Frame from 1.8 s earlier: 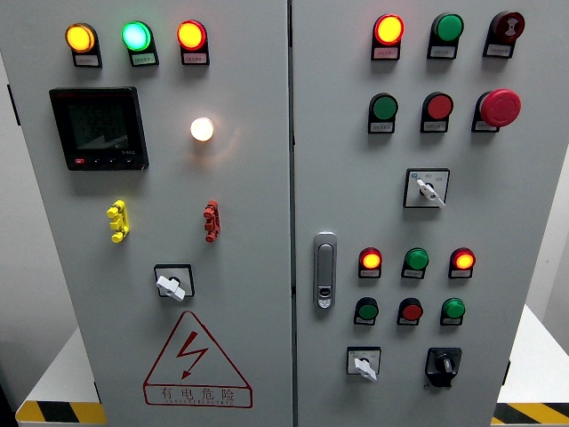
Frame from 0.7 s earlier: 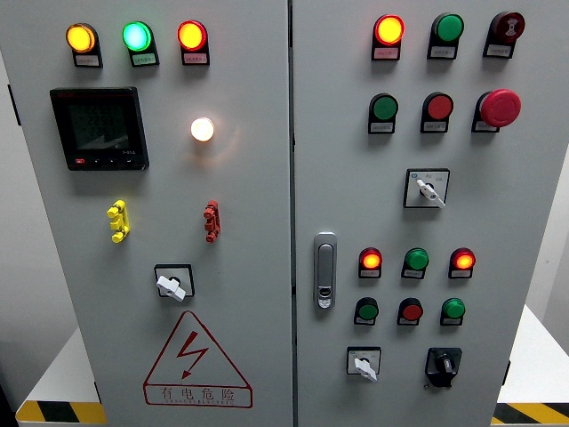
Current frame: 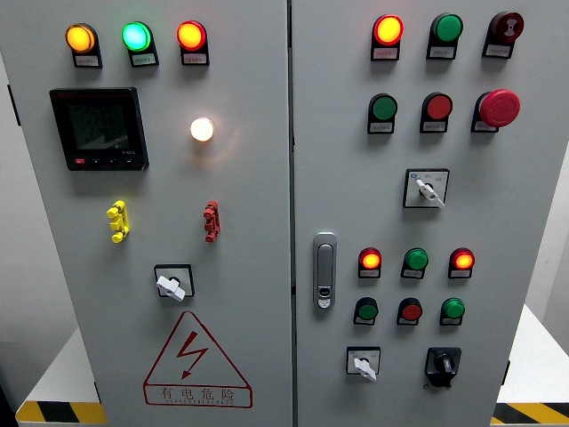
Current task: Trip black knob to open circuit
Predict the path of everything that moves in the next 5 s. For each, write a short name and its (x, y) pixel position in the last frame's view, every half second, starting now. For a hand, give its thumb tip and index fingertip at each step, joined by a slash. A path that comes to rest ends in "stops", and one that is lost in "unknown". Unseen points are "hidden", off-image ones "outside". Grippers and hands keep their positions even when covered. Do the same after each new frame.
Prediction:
right robot hand: outside outside outside outside outside outside outside (474, 425)/(481, 407) (467, 425)/(474, 393) (460, 425)/(469, 384) (453, 424)/(465, 382)

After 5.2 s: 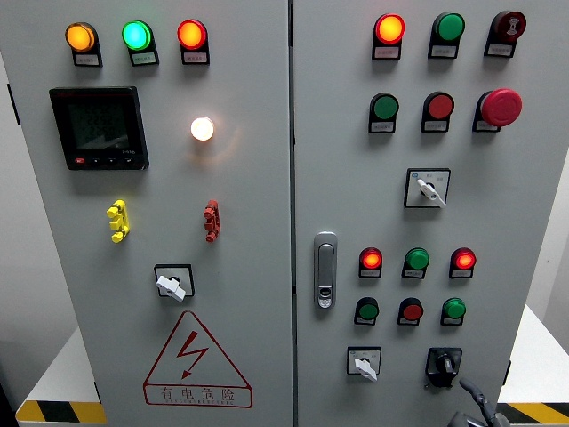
right robot hand: (451, 423)/(462, 382) (442, 425)/(452, 384) (436, 423)/(445, 383) (433, 423)/(444, 383) (430, 423)/(443, 383) (428, 423)/(441, 383) (426, 423)/(439, 383) (426, 423)/(439, 383) (429, 423)/(442, 384) (433, 423)/(445, 384) (440, 422)/(450, 384)

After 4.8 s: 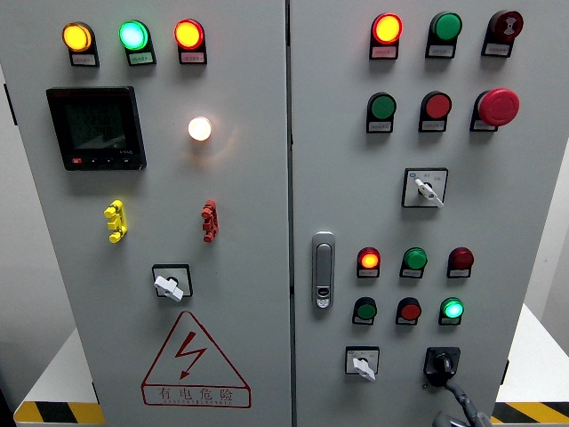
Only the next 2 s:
right robot hand: (437, 422)/(447, 384) (445, 423)/(454, 384) (456, 425)/(465, 395) outside outside

